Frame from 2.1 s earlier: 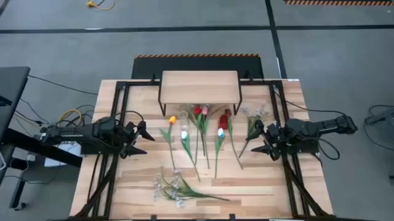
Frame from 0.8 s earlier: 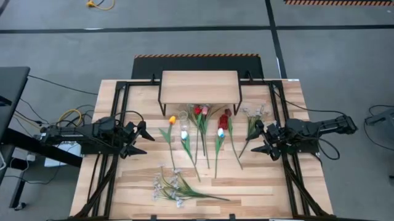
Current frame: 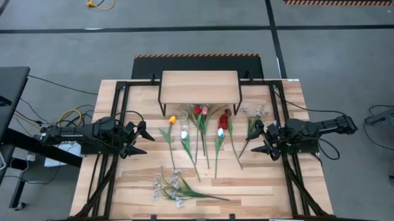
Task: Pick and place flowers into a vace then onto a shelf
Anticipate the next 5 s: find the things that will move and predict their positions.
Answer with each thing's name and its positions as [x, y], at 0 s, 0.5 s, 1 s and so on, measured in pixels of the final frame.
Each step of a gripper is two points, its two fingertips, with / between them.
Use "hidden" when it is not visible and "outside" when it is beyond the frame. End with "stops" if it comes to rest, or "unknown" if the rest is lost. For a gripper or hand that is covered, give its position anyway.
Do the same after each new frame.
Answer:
robot's left gripper: [155, 141]/[147, 153] [155, 141]/[147, 153] [156, 133]/[152, 144] [156, 125]/[155, 133] [156, 123]/[155, 130] [156, 123]/[155, 130] [156, 123]/[155, 130] [155, 122]/[155, 127] [155, 122]/[155, 127] [155, 123]/[155, 128] [156, 127]/[155, 132]
robot's right gripper: [251, 150]/[246, 140] [251, 150]/[246, 140] [251, 150]/[246, 140] [260, 134]/[253, 127] [260, 103]/[257, 102] [263, 100]/[262, 96] [252, 107]/[255, 105] [251, 124]/[257, 123] [246, 131]/[254, 132] [241, 136]/[250, 140] [242, 138]/[252, 142]

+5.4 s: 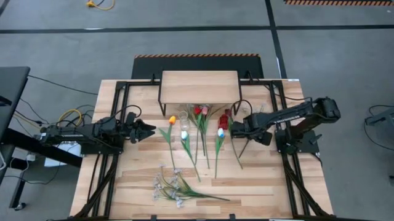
white flower bunch: [253, 128] [253, 128] [253, 128] [253, 128] [254, 127] [254, 127] [259, 110] [259, 82] [286, 52] [258, 66] [249, 76]
robot's right gripper: [244, 134]/[254, 138] [247, 135]/[257, 135] [243, 136]/[253, 137] [245, 135]/[252, 137] [249, 137]/[249, 137] [251, 138]/[251, 138] [253, 120]/[253, 120] [251, 100]/[251, 100] [264, 74]/[264, 74] [247, 87]/[247, 87] [239, 99]/[239, 99]

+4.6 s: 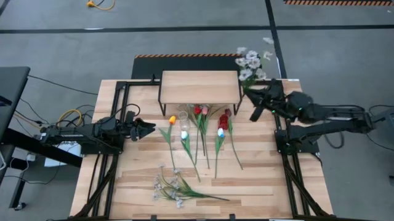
white flower bunch: [252, 69] [248, 78] [244, 88] [238, 91] [233, 95] [228, 101] [227, 101] [227, 101] [229, 101] [234, 101] [237, 102]
robot's right gripper: [243, 89]/[243, 89] [239, 100]/[239, 100] [234, 103]/[234, 103] [230, 104]/[230, 104] [227, 108]/[227, 108] [224, 113]/[225, 113] [223, 115]/[224, 114] [222, 116]/[224, 114] [221, 118]/[224, 115] [224, 118]/[228, 114] [227, 120]/[231, 116]

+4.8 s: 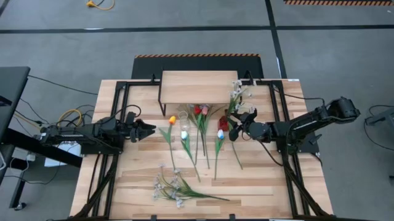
dark burgundy tulip: [232, 136] [232, 136] [232, 136] [232, 136] [232, 136] [232, 136] [233, 135] [234, 134] [239, 138] [247, 146] [252, 152]
robot's right gripper: [227, 117]/[231, 114] [230, 127]/[233, 122] [234, 134]/[237, 131] [233, 138]/[236, 135] [230, 140]/[234, 138] [231, 139]/[232, 137] [232, 137]/[232, 137] [232, 136]/[232, 136] [240, 137]/[240, 137] [246, 151]/[246, 151] [252, 154]/[252, 154]

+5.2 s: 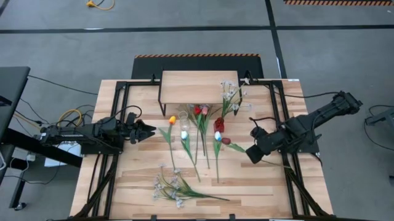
dark burgundy tulip: [252, 155] [227, 139] [217, 107] [230, 113] [219, 112] [216, 105] [208, 103] [205, 103] [208, 105] [215, 110] [216, 114]
robot's left gripper: [156, 128]/[155, 134] [156, 128]/[155, 134] [156, 128]/[155, 134] [156, 128]/[155, 134] [156, 128]/[155, 133] [156, 128]/[155, 134] [156, 128]/[155, 134] [156, 128]/[155, 134] [156, 128]/[155, 133] [154, 119]/[150, 122] [142, 106]/[133, 111]
robot's right gripper: [249, 155]/[249, 155] [227, 142]/[227, 142] [220, 115]/[220, 115] [226, 124]/[226, 124] [218, 117]/[218, 117] [216, 110]/[216, 110] [206, 108]/[206, 108] [206, 106]/[206, 106] [207, 109]/[207, 109] [215, 114]/[215, 114] [219, 118]/[219, 118]

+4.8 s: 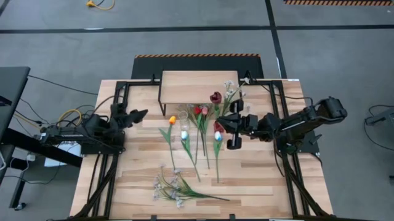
dark burgundy tulip: [218, 114] [212, 115] [207, 112] [205, 111] [203, 112] [201, 114] [200, 115] [201, 117] [201, 120] stops
robot's left gripper: [147, 110]/[139, 113] [141, 99]/[133, 106] [150, 107]/[142, 118] [176, 101]/[172, 117] [203, 109]/[199, 124] [207, 107]/[203, 122] [206, 111]/[204, 118] [204, 116]/[204, 117] [204, 122]/[203, 123] stops
robot's right gripper: [217, 118]/[217, 118] [213, 119]/[213, 119] [210, 118]/[210, 118] [208, 119]/[208, 119] [206, 119]/[206, 119] [205, 120]/[205, 120] [205, 120]/[205, 120] [204, 123]/[204, 120] [198, 131]/[198, 124] [197, 131]/[197, 125] [197, 130]/[197, 130]

